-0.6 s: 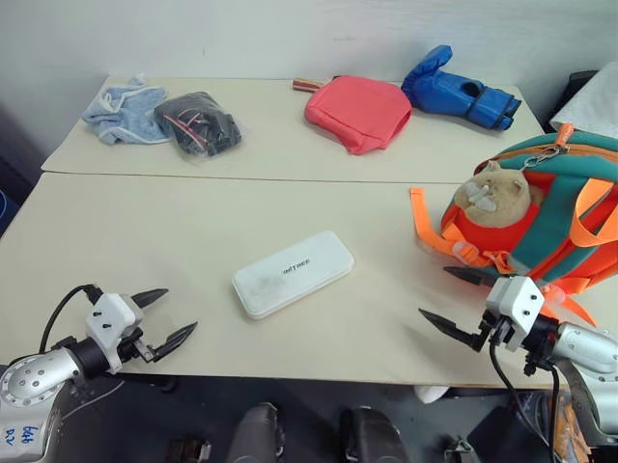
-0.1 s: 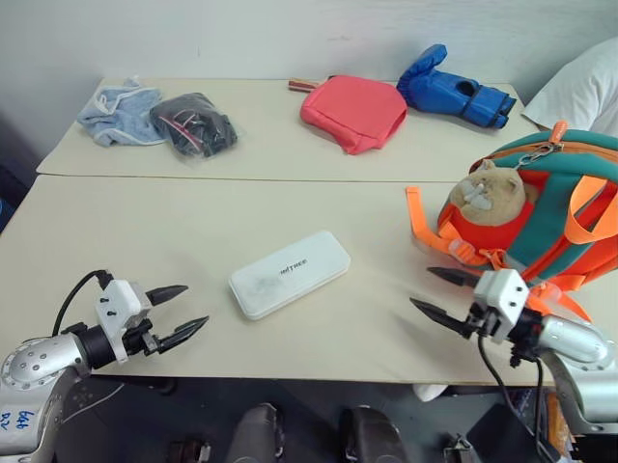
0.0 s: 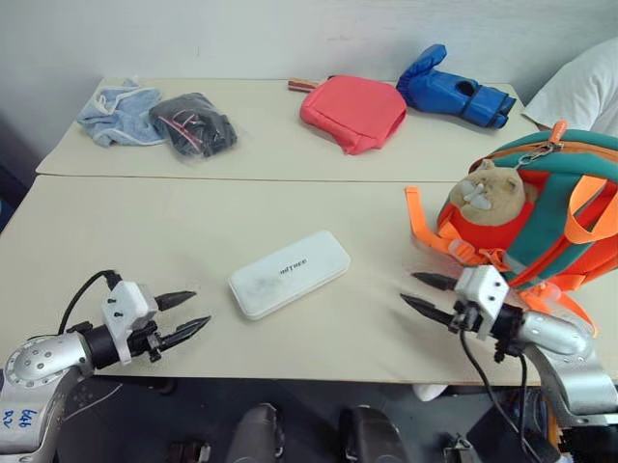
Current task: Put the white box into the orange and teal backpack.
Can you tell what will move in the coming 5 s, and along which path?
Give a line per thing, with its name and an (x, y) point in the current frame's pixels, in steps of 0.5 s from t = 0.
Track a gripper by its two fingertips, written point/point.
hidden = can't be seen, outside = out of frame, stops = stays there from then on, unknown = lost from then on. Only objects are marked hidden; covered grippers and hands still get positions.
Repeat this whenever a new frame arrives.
white box: (291, 275) (288, 275) (286, 276) (298, 287) (303, 291) (309, 291) (305, 290) (301, 288) (303, 283) (268, 240) (234, 206)
orange and teal backpack: (546, 213) (546, 213) (546, 213) (546, 213) (546, 213) (546, 213) (546, 213) (546, 213) (543, 213) (524, 215) (492, 221)
tan plush keychain: (492, 196) (492, 196) (492, 196) (492, 196) (492, 196) (492, 196) (492, 196) (492, 196) (488, 194) (451, 183) (406, 187)
left gripper: (197, 292)/(211, 316) (212, 293)/(220, 307) (227, 294)/(229, 298) (236, 284)/(236, 288) (234, 286)/(243, 290) (248, 281)/(264, 266) (261, 285)/(275, 275) (267, 290)/(277, 288) (275, 289)/(282, 292) (249, 247)/(255, 249) (223, 215)/(228, 216)
right gripper: (410, 274)/(400, 294) (377, 269)/(372, 281) (343, 263)/(344, 267) (362, 298)/(361, 302) (378, 300)/(377, 303) (376, 295)/(374, 298) (419, 297)/(407, 306) (478, 303)/(450, 319) (552, 302)/(505, 320) (460, 258)/(436, 270) (386, 239)/(380, 246)

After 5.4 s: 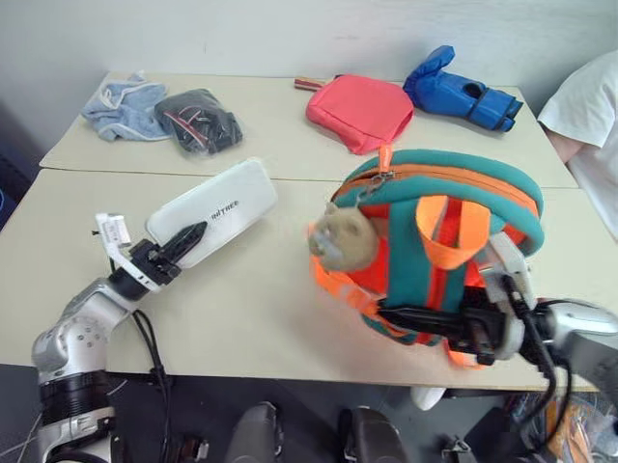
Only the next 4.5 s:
white box: (212, 212) (267, 213) (338, 230) (432, 223) hidden hidden hidden hidden hidden hidden
orange and teal backpack: (431, 241) (441, 241) (451, 249) (454, 248) (446, 237) (445, 239) (444, 240) (431, 239) (431, 231) (440, 222)
tan plush keychain: (344, 238) (372, 258) (377, 270) (374, 268) (362, 253) (361, 251) (380, 256) (300, 179) (307, 225) (328, 261)
left gripper: (202, 222)/(207, 222) (242, 228)/(250, 231) (311, 238)/(319, 246) (403, 232)/(408, 242) (328, 201)/(325, 242) (342, 209)/(347, 262) (358, 238)/(369, 264) (276, 167)/(285, 178) (292, 218)/(298, 226) (310, 255)/(320, 266)
right gripper: (383, 303)/(378, 312) (418, 294)/(414, 301) (414, 300)/(409, 306) (411, 299)/(407, 305) (403, 287)/(398, 292) (402, 287)/(397, 293) (401, 287)/(396, 292) (398, 289)/(392, 296) (398, 279)/(393, 286) (414, 254)/(408, 259)

